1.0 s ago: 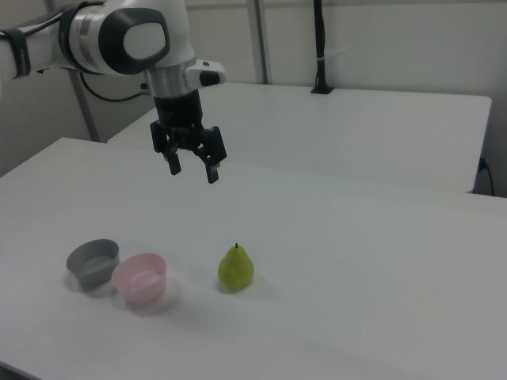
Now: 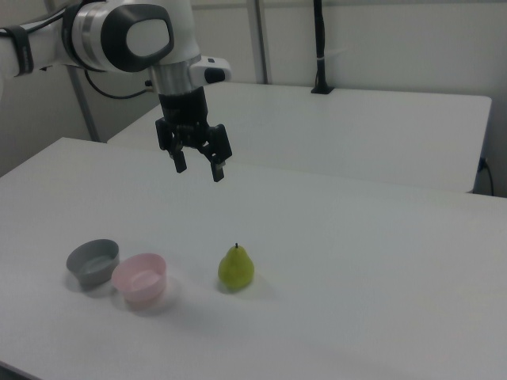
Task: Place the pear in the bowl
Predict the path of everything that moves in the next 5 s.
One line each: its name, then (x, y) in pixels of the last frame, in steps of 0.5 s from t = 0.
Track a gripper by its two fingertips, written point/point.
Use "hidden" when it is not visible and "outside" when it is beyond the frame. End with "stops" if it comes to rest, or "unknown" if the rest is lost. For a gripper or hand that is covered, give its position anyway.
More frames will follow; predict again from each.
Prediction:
green pear: (236, 268) (236, 268) (237, 269) (239, 270) (238, 265) (225, 231) (213, 198) (174, 211) (136, 224) (136, 243) (137, 263)
gripper: (219, 180)/(185, 172) (225, 187)/(189, 181) (244, 226)/(207, 221) (255, 256)/(219, 253) (257, 276)/(225, 275) (254, 245)/(222, 244) (232, 205)/(198, 204) (162, 188)/(130, 189) (151, 228)/(119, 230) (155, 260)/(124, 262) (158, 260)/(122, 264)

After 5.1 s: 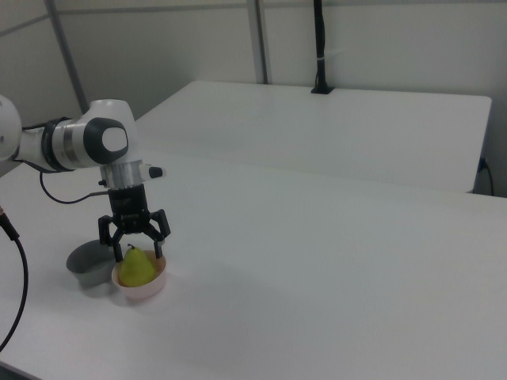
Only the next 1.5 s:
gripper: (158, 258)/(122, 262) (160, 212)/(123, 213) (194, 201)/(159, 197) (210, 202)/(175, 197)

